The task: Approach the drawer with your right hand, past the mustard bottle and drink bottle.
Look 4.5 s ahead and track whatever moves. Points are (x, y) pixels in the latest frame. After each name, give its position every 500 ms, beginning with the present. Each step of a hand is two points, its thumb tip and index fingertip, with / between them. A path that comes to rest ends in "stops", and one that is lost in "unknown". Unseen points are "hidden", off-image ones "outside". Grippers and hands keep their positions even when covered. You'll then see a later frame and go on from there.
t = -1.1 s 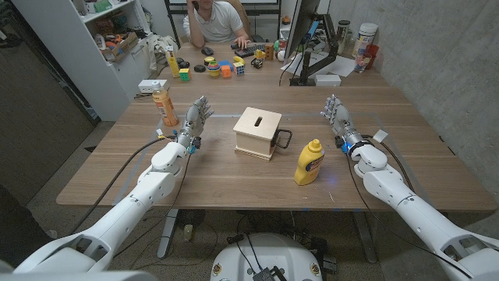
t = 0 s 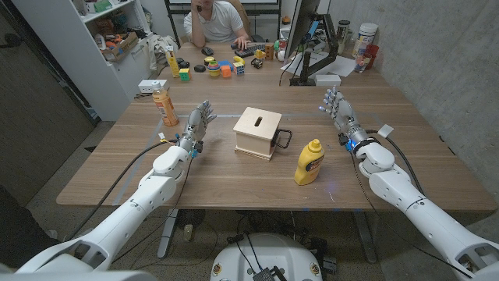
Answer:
right robot hand: (319, 108)/(327, 90) (317, 95)/(325, 76) (316, 86)/(320, 66) (309, 79)/(308, 63) (292, 71)/(291, 59) (271, 70)/(277, 56) (252, 87)/(263, 67) (237, 106)/(246, 84) (231, 121)/(237, 99) (225, 135)/(228, 114)

